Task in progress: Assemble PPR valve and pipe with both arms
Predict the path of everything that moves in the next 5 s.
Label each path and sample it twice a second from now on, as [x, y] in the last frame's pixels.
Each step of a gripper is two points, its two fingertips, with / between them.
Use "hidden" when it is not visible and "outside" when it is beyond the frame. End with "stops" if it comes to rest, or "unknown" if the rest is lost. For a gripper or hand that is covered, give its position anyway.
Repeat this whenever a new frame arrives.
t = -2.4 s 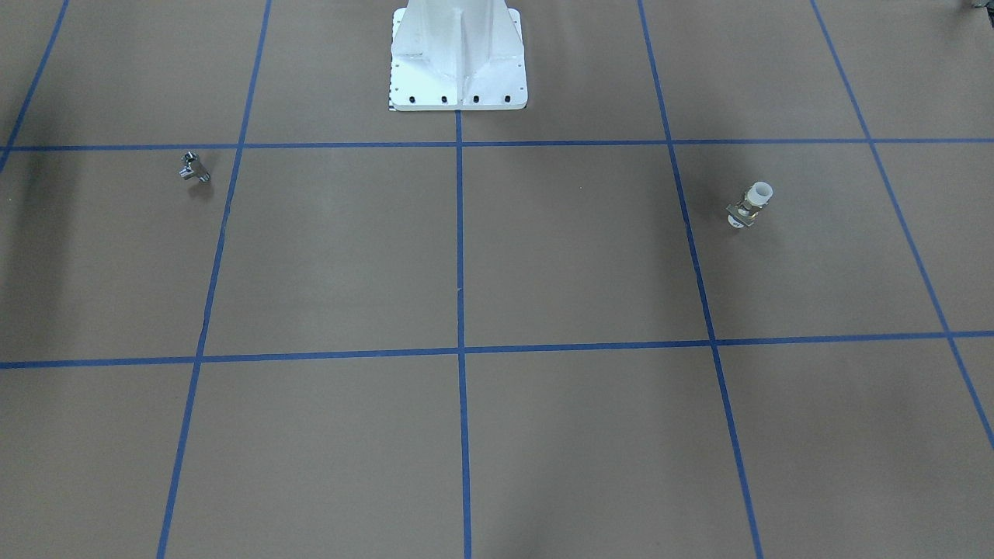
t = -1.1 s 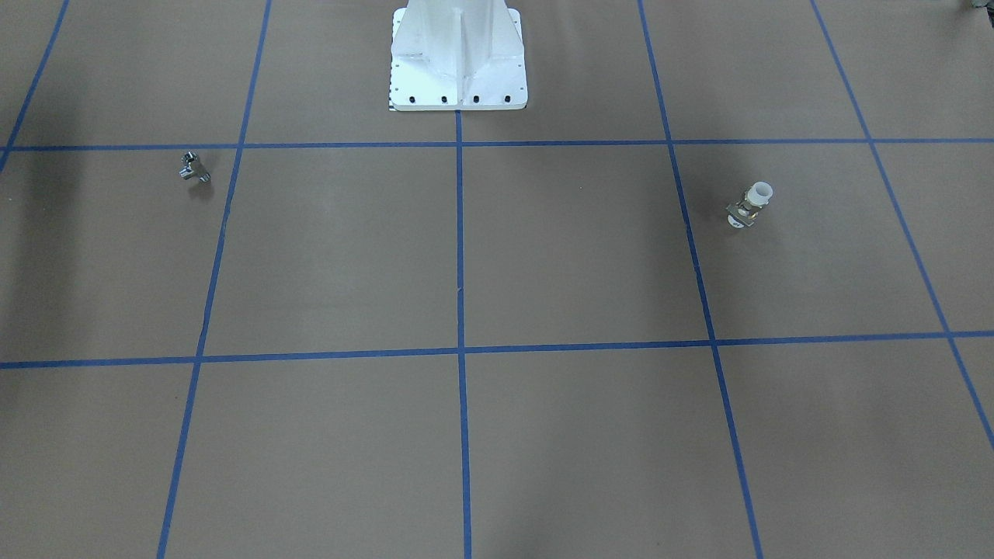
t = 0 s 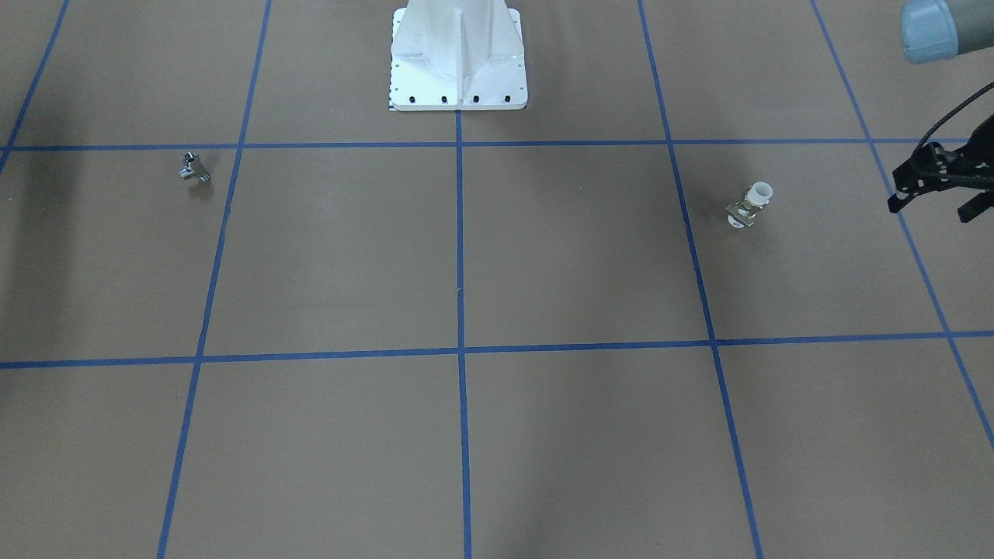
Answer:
white PPR valve with brass body: [749, 205] [749, 205] [749, 205] [749, 205] [749, 205] [749, 205] [749, 205] [749, 205] [749, 205] [713, 203] [672, 200]
robot's left gripper: [960, 219]/[894, 209] [853, 199]/[794, 193] [820, 190]/[766, 184] [792, 189]/[740, 189] [784, 194]/[734, 195] [786, 199]/[737, 200] [780, 200]/[736, 201] [772, 199]/[731, 200] [762, 202]/[737, 202] [755, 194]/[731, 194] [694, 192]/[667, 193]

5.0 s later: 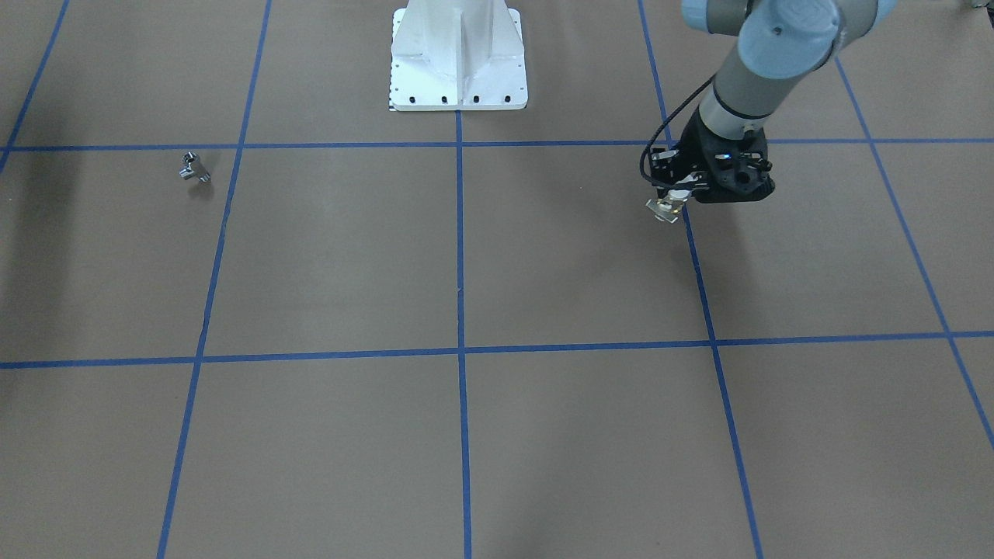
white PPR valve with brass body: [671, 200] [584, 234] [496, 268] [453, 284] stops
robot's left gripper: [692, 192]/[665, 193] [596, 214]/[567, 218] [513, 263]/[484, 268] [471, 273]/[442, 278] [469, 279]/[441, 283] [468, 275]/[440, 280] [470, 276]/[443, 281] [471, 275]/[444, 280] [469, 275]/[442, 279] [481, 267]/[431, 276] [490, 257]/[431, 266]

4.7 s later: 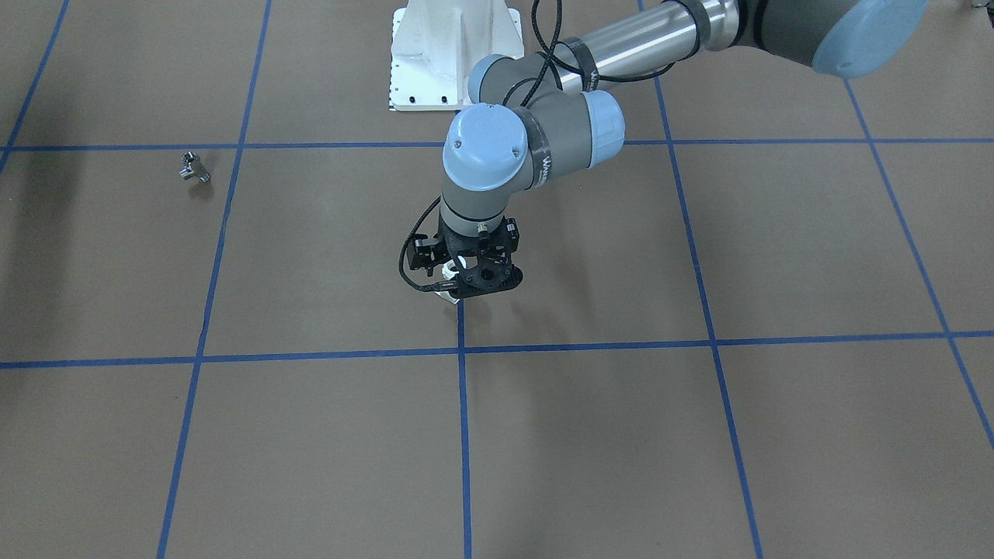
robot's left gripper: [486, 262]/[431, 271] [501, 247]/[439, 257] [569, 228]/[506, 234] [619, 216]/[556, 221] stops
robot's right gripper: outside outside outside [8, 197]/outside [72, 182]/[25, 155] [131, 179]/[92, 147] [163, 168]/[125, 139] [192, 169]/[154, 141] [206, 178]/[168, 150] stops

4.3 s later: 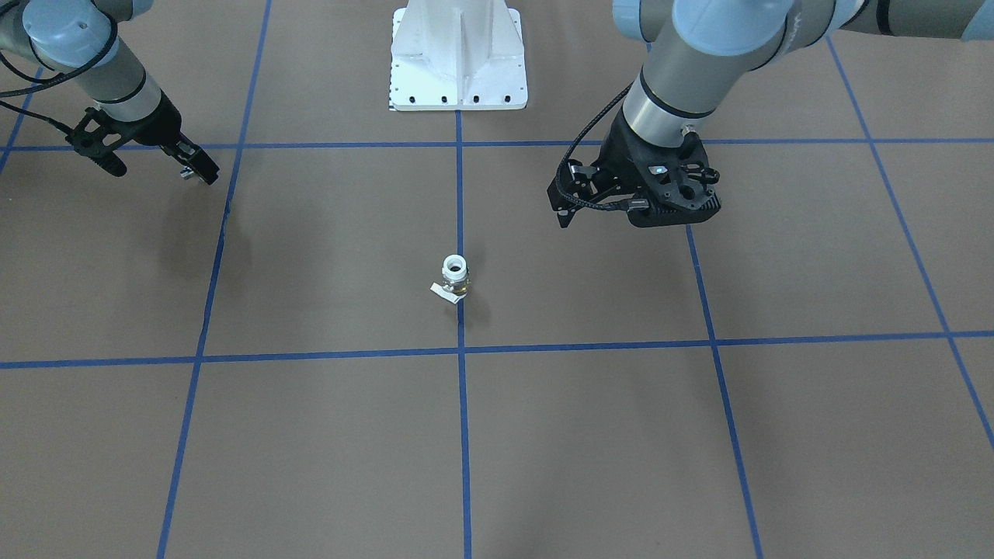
small metal pipe fitting: [194, 168] [194, 168] [194, 168] [194, 168] [195, 169] [197, 170] [208, 171] [219, 173] [239, 179] [263, 186] hidden
robot's left gripper: [627, 217]/[564, 222] [626, 217]/[564, 222] [627, 218]/[564, 222] [627, 217]/[565, 222] [627, 217]/[565, 222] [627, 218]/[565, 223] [628, 218]/[566, 223] [650, 228]/[587, 230] [709, 245]/[646, 242] [765, 243]/[701, 235] [806, 247]/[741, 236]
robot's right gripper: [211, 178]/[172, 151] [209, 178]/[173, 153] [205, 179]/[173, 155] [207, 178]/[176, 155] [207, 175]/[182, 157] [204, 172]/[191, 162] [200, 166]/[189, 157] [218, 171]/[206, 161] [264, 182]/[249, 172] [301, 201]/[282, 196] [372, 234]/[352, 232]

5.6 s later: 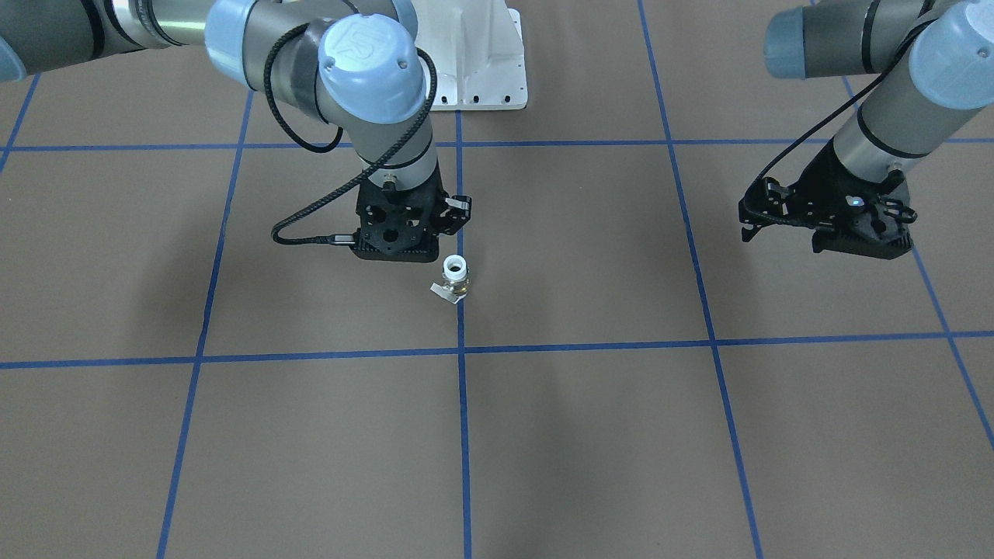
robot's right gripper: [431, 242]/[412, 242] [464, 249]/[445, 248] [471, 257]/[452, 255] [463, 259]/[445, 257] [460, 260]/[441, 257] [463, 256]/[445, 253] [463, 255]/[445, 253] [461, 256]/[443, 253] [460, 258]/[441, 255] [463, 262]/[445, 260] [470, 264]/[438, 260]

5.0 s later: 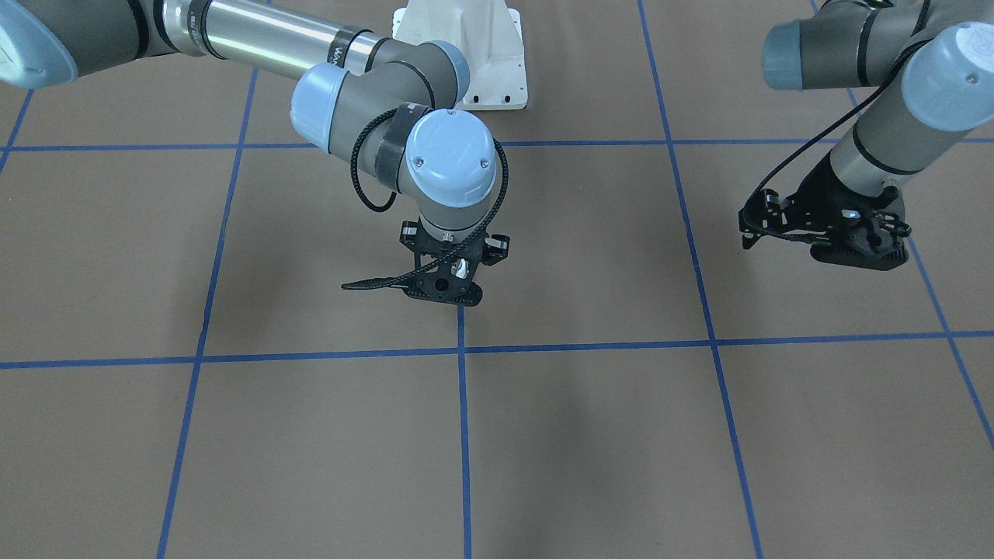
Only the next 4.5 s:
robot's left gripper: [811, 253]/[747, 244] [810, 254]/[746, 244] [824, 255]/[759, 240] [960, 255]/[889, 232] outside/[959, 209] outside/[984, 198] outside outside outside outside
robot's right gripper: [470, 264]/[438, 260] [484, 264]/[425, 255] [432, 269]/[365, 260] [157, 290]/[73, 301] outside outside outside outside outside outside

